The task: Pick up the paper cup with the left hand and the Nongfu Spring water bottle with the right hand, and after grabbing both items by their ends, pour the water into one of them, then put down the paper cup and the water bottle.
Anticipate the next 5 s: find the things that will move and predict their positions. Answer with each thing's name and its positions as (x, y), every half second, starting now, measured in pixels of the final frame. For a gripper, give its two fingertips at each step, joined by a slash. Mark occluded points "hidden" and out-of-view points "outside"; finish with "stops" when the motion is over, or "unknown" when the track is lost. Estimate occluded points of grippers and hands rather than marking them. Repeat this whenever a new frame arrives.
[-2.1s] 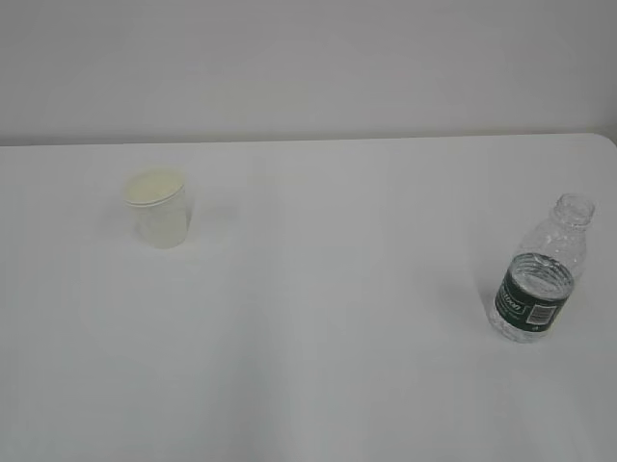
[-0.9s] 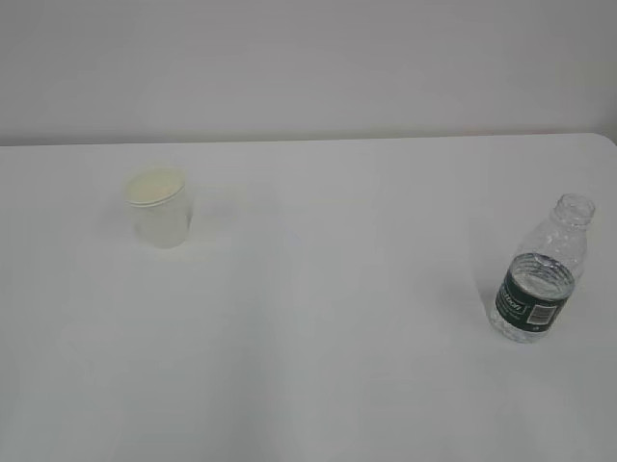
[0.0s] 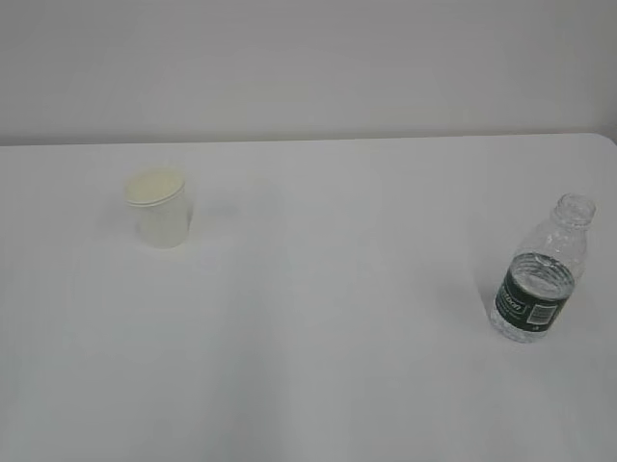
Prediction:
robot's left gripper: outside outside outside outside outside outside outside outside/(22, 252) outside/(37, 293) (13, 299)/(54, 309) (13, 299)/(54, 308)
robot's right gripper: outside outside outside outside outside (601, 193)/outside (593, 213)/outside (553, 258)/(613, 245) (555, 281)/(614, 268) (540, 312)/(596, 297) (528, 316)/(583, 304)

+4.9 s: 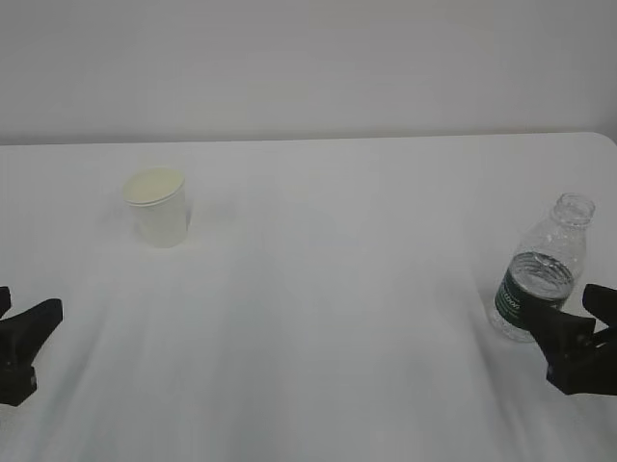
robot's left gripper: (13, 299)/(54, 308) (13, 299)/(54, 308) (22, 310)/(62, 320) (23, 297)/(79, 309) (29, 301)/(83, 312) (28, 301)/(82, 312) (22, 301)/(77, 310) stops
robot's right gripper: (523, 311)/(577, 299) (537, 347)/(592, 335) (534, 337)/(589, 325) (525, 343)/(579, 331) (514, 336)/(566, 325) (502, 322)/(552, 312) (493, 295)/(543, 286) (484, 289)/(532, 280) (486, 288)/(529, 280) (485, 289)/(527, 281) (492, 276)/(535, 267)

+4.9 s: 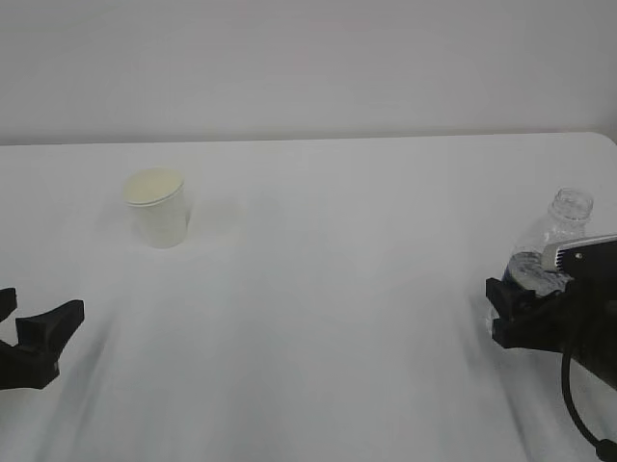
white paper cup: (157, 208) (157, 208) (157, 208) (157, 208) (157, 208) (157, 208) (156, 207) (155, 205) (156, 202) (156, 200) (158, 193)
clear water bottle with green label: (538, 267) (544, 243) (549, 219) (552, 206) (552, 206) (550, 208) (550, 209) stops
robot's left gripper: (21, 301)/(76, 310) (23, 293)/(78, 302) (45, 244)/(99, 251) (58, 218)/(109, 226) (94, 237)/(138, 246) (116, 227)/(157, 234) (128, 222)/(167, 228) (134, 206)/(172, 213) (142, 192)/(179, 198) (149, 191)/(183, 196) (154, 185)/(187, 193)
robot's right gripper: (491, 289)/(532, 280) (498, 240)/(543, 229) (497, 229)/(542, 216) (493, 230)/(538, 217) (492, 231)/(537, 217) (492, 232)/(536, 218) (491, 234)/(535, 220) stops

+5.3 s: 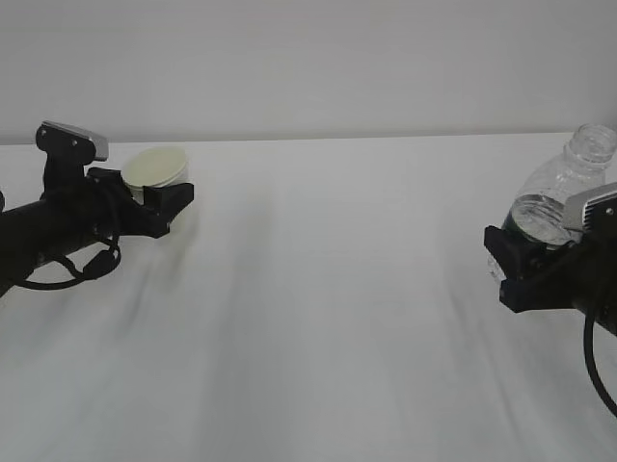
white paper cup: (160, 189) (192, 202) (236, 231) (279, 255) (297, 269) (316, 284) (321, 289) (322, 291) (338, 301) stops
clear water bottle with green label: (547, 212) (537, 214) (526, 216) (513, 214) (491, 198) (469, 182) (451, 180) (434, 183) (393, 189) (390, 185) (387, 181)
robot's left gripper: (157, 179)/(189, 190) (194, 190)/(219, 208) (233, 210)/(249, 235) (303, 247)/(316, 281) (323, 263)/(335, 300) (332, 270)/(345, 309) (331, 271)/(343, 309) (331, 272)/(343, 309) (348, 284)/(361, 324) (352, 278)/(364, 318) (353, 280)/(364, 321)
robot's right gripper: (489, 238)/(532, 223) (480, 242)/(522, 225) (467, 247)/(506, 228) (463, 250)/(502, 230) (444, 247)/(479, 222) (428, 220)/(458, 189) (418, 212)/(445, 177) (407, 226)/(427, 187) (368, 224)/(380, 179) (363, 210)/(372, 163) (363, 197)/(372, 149)

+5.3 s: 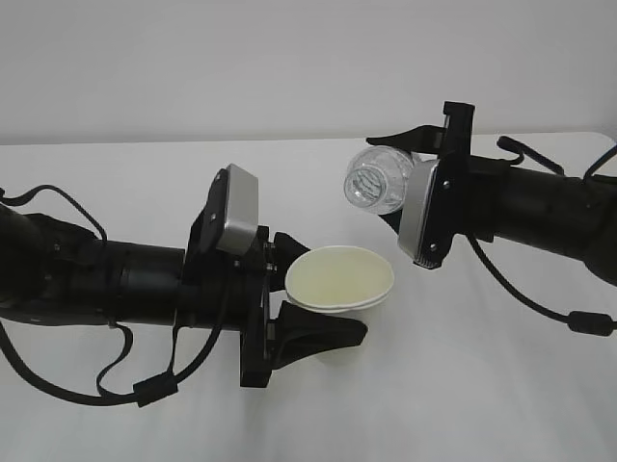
robot's right gripper: (364, 194)/(372, 147) (363, 185)/(370, 137) (367, 178)/(373, 130) (368, 174)/(373, 127) (367, 168)/(371, 121) (366, 166)/(370, 119) stops

